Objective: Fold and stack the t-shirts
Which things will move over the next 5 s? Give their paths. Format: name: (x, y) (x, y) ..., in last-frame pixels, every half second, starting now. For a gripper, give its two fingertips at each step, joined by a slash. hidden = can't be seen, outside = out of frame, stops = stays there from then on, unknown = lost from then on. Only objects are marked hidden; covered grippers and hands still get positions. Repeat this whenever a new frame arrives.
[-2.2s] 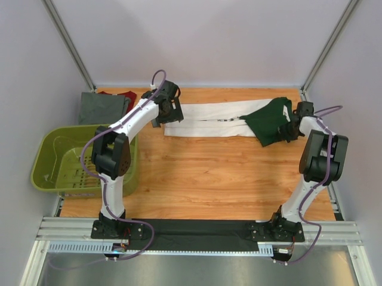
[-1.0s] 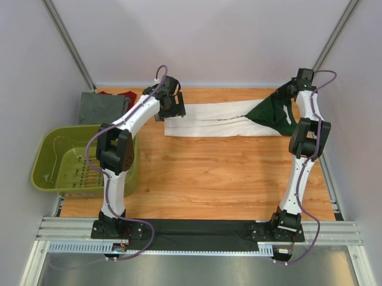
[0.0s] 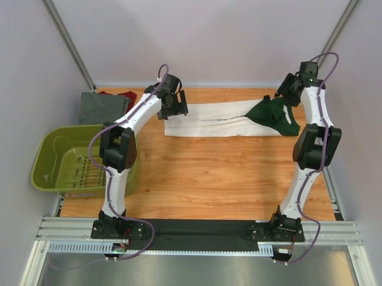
white and green t-shirt: (233, 119) (233, 119) (233, 119) (233, 119) (234, 123) (233, 140) (230, 154) stops
robot's left gripper: (169, 119)/(185, 115) (177, 113)/(194, 110) (187, 114)/(203, 113) (184, 118)/(195, 115) (183, 123)/(192, 121) (181, 145)/(190, 145) (175, 154)/(183, 156) (197, 122)/(212, 126) (218, 130)/(231, 134) (210, 140)/(223, 145) (208, 140)/(221, 145)
robot's right gripper: (276, 97)/(286, 103) (268, 112)/(273, 113) (279, 110)/(281, 110) (278, 116)/(278, 116) (281, 124)/(281, 124) (284, 138)/(284, 138) (287, 159)/(287, 159) (281, 135)/(288, 138) (269, 142)/(276, 146) (267, 144)/(272, 146) (270, 148)/(270, 148)

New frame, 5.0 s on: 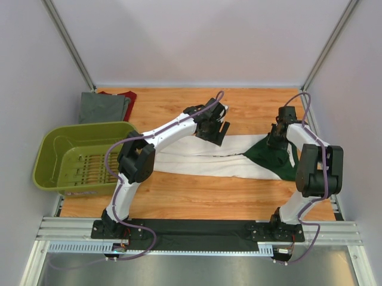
robot's left gripper: (208, 140)/(221, 145) (204, 141)/(218, 146) (203, 141)/(217, 147) (203, 141)/(216, 146) (203, 141)/(216, 146) (204, 140)/(217, 145) (203, 140)/(216, 145) (201, 139)/(214, 144) (176, 140)/(192, 142) (157, 152)/(172, 147) (158, 157)/(169, 152)
robot's right gripper: (270, 148)/(270, 148) (260, 131)/(260, 131) (253, 127)/(257, 129) (272, 131)/(284, 136) (281, 149)/(284, 151) (276, 143)/(276, 143) (280, 140)/(280, 140) (280, 135)/(284, 137) (273, 119)/(291, 130) (258, 136)/(274, 147) (257, 137)/(273, 147)

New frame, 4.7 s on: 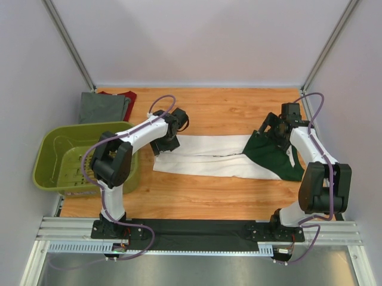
robot's left gripper: (157, 155)/(170, 150) (159, 156)/(168, 153) (165, 154)/(165, 154) (166, 144)/(166, 144) (164, 146)/(164, 146) (157, 151)/(170, 148) (159, 157)/(169, 158) (156, 157)/(163, 158) (157, 160)/(157, 160) (154, 164)/(154, 164) (151, 171)/(151, 171)
robot's right gripper: (258, 136)/(274, 146) (257, 135)/(273, 146) (258, 134)/(273, 144) (257, 135)/(273, 145) (256, 137)/(272, 147) (245, 134)/(261, 141) (234, 139)/(251, 145) (235, 139)/(252, 145) (236, 147)/(250, 152) stops

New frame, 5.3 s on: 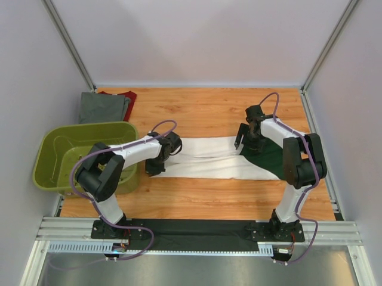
robot's left gripper: (150, 175)/(150, 175) (149, 166)/(160, 167) (159, 158)/(176, 153) (165, 163)/(178, 150) (169, 160)/(181, 147) (172, 147)/(183, 134) (159, 156)/(168, 143) (158, 145)/(172, 134) (166, 152)/(183, 151) (163, 161)/(179, 162) (161, 165)/(177, 167)
robot's right gripper: (238, 149)/(252, 154) (236, 143)/(251, 147) (229, 136)/(245, 140) (231, 136)/(247, 140) (232, 137)/(248, 141) (232, 137)/(249, 142) (226, 141)/(240, 143) (213, 150)/(223, 149) (214, 158)/(221, 157) (218, 158)/(221, 158) (220, 154)/(220, 154)

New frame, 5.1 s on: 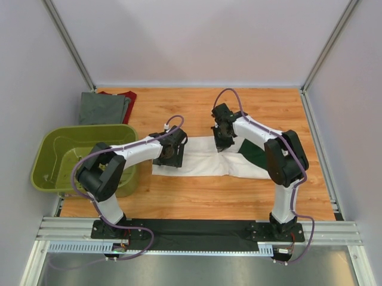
robot's right gripper: (220, 151)/(220, 151) (220, 151)/(224, 150) (220, 152)/(224, 152) (224, 152)/(224, 152) (218, 149)/(226, 149) (216, 154)/(221, 153) (220, 155)/(220, 155) (222, 147)/(222, 147) (222, 147)/(227, 146) (227, 148)/(230, 147) (229, 155)/(229, 155)

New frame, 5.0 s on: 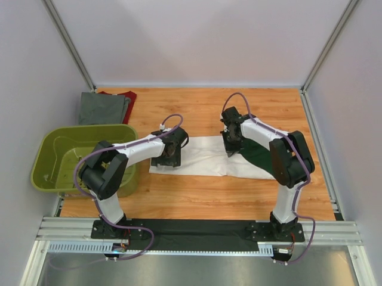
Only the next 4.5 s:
white and green t-shirt: (226, 155) (225, 155) (225, 155) (222, 152) (218, 153) (211, 156) (211, 155) (211, 155) (210, 154) (209, 151)
robot's left gripper: (157, 166)/(173, 166) (157, 165)/(172, 166) (163, 144)/(180, 146) (170, 152)/(184, 156) (181, 166)/(194, 173) (193, 180)/(204, 189) (191, 161)/(205, 168) (196, 168)/(211, 172) (200, 178)/(215, 182) (205, 175)/(220, 178)
robot's right gripper: (229, 155)/(229, 155) (230, 153)/(230, 153) (243, 136)/(254, 140) (254, 157)/(267, 164) (247, 127)/(259, 132) (218, 111)/(228, 115) (214, 94)/(228, 99) (211, 115)/(225, 118) (207, 110)/(221, 114) (200, 103)/(213, 108)

